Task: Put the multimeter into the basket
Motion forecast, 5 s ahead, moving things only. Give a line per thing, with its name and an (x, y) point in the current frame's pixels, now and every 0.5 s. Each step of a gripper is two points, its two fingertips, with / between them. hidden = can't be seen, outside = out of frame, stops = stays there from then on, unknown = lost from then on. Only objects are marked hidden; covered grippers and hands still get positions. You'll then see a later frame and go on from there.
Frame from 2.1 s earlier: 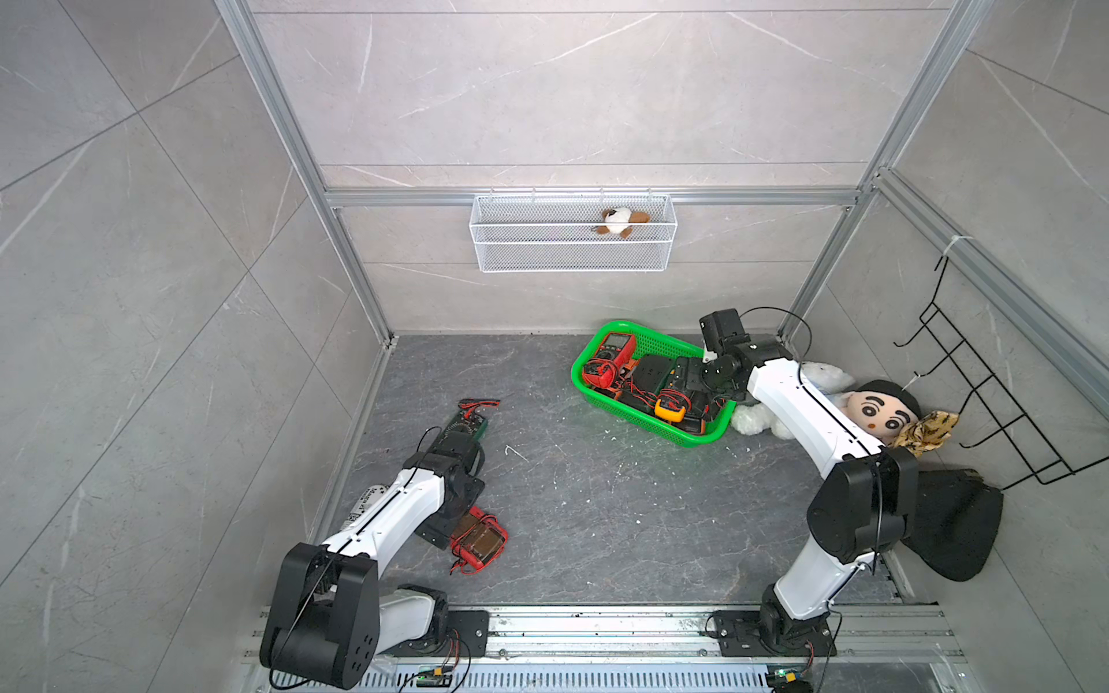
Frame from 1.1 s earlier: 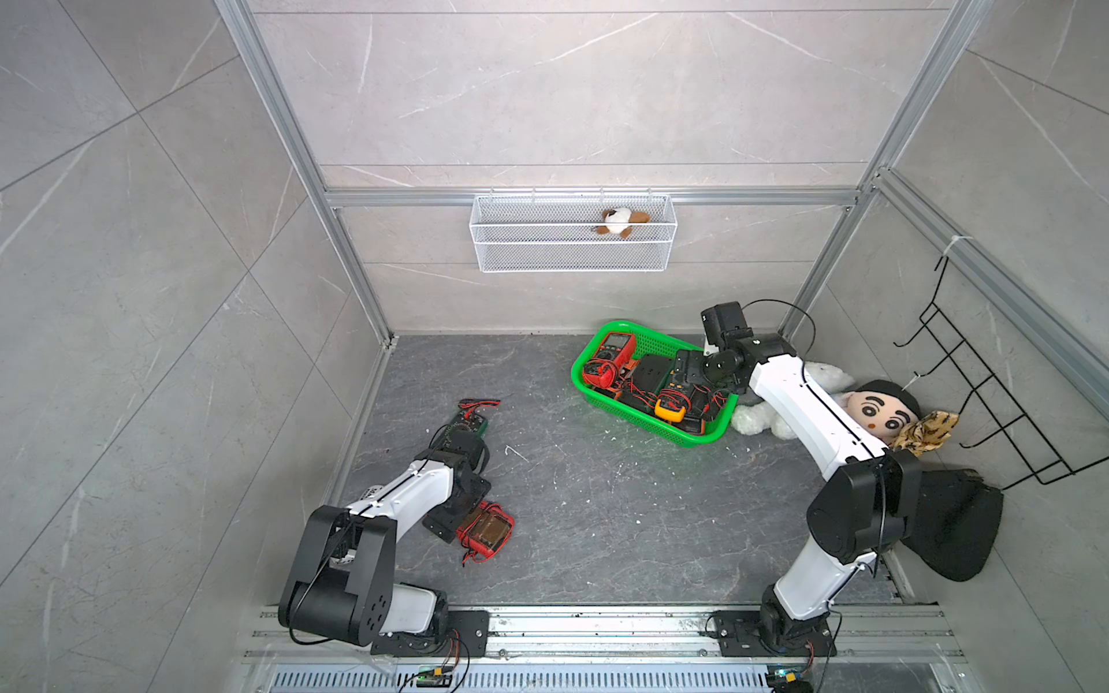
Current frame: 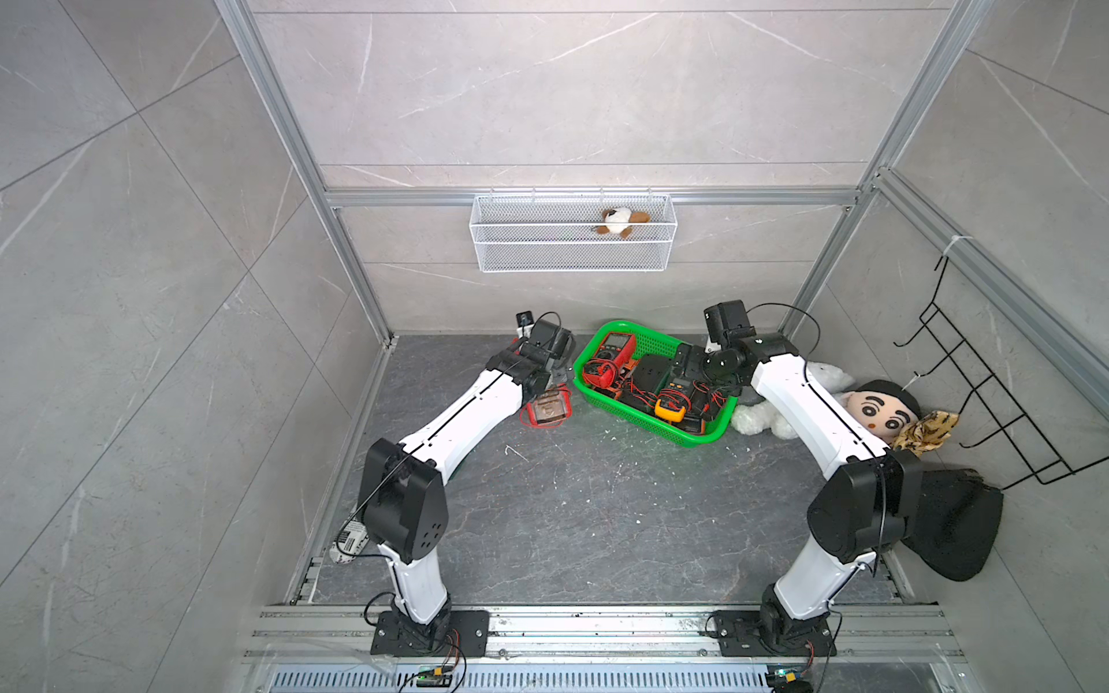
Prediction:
red multimeter with brown back: (548, 400) (591, 364) (612, 364) (622, 369) (631, 374) (641, 379) stops
robot's left gripper: (519, 372)/(558, 362) (576, 326)/(613, 329) (603, 329)/(638, 337) (611, 326)/(645, 336) (624, 336)/(658, 349) (632, 344)/(666, 357) (631, 351)/(664, 364) stops
robot's right gripper: (674, 368)/(715, 382) (690, 378)/(730, 395) (695, 379)/(735, 397) (698, 375)/(737, 393) (698, 370)/(737, 389) (704, 365)/(744, 384) (704, 365)/(744, 384) (703, 364)/(742, 383) (668, 330)/(699, 344) (652, 339)/(669, 348) (652, 343)/(665, 351)

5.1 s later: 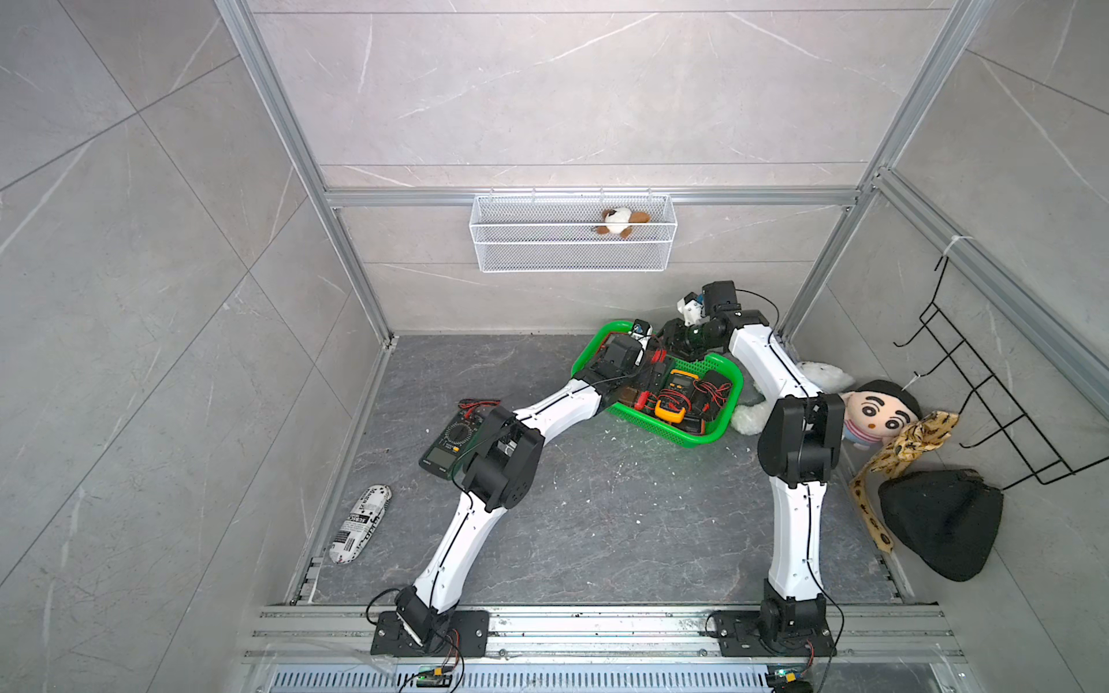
dark green and black multimeter: (452, 444) (452, 444) (452, 444) (452, 444) (452, 444) (451, 444) (448, 446) (449, 447) (479, 423) (524, 394) (564, 383)
robot's left gripper: (630, 356)/(665, 369) (638, 347)/(673, 361) (589, 353)/(630, 358) (469, 387)/(508, 377) (450, 424)/(488, 424) (442, 430)/(480, 432) (437, 432)/(475, 436) (442, 436)/(475, 438) (454, 426)/(485, 420) (514, 374)/(545, 364) (552, 368)/(579, 354)
robot's right gripper: (652, 344)/(665, 351) (656, 349)/(671, 356) (659, 358)/(683, 367) (657, 381)/(671, 386) (651, 384)/(665, 389) (642, 382)/(679, 391) (654, 375)/(694, 384) (664, 370)/(706, 379) (657, 377)/(696, 387) (621, 389)/(649, 394) (590, 393)/(612, 392)

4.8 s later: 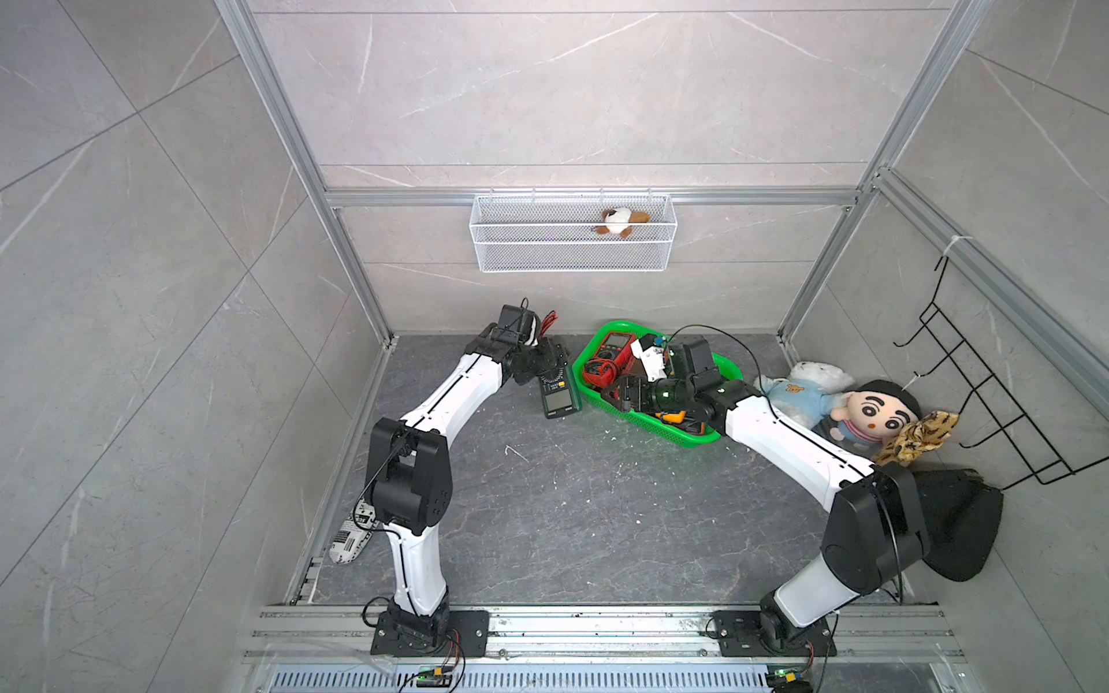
dark green and black multimeter: (554, 383) (577, 383) (587, 381) (622, 380) (662, 376) (685, 376) (683, 381) stops
robot's left gripper: (541, 369)/(569, 356) (565, 370)/(592, 356) (576, 369)/(601, 355) (578, 358)/(606, 342) (557, 337)/(590, 325) (532, 356)/(568, 342) (529, 358)/(565, 344) (523, 361)/(559, 348) (473, 382)/(514, 367) (423, 422)/(466, 405) (386, 454)/(428, 431)
robot's right gripper: (601, 394)/(626, 396) (585, 392)/(606, 391) (589, 393)/(597, 393) (613, 386)/(622, 388) (671, 364)/(678, 369) (685, 386)/(691, 393) (679, 385)/(683, 393) (684, 393)/(702, 415) (708, 392)/(741, 416) (732, 416)/(775, 432) (720, 421)/(765, 426)

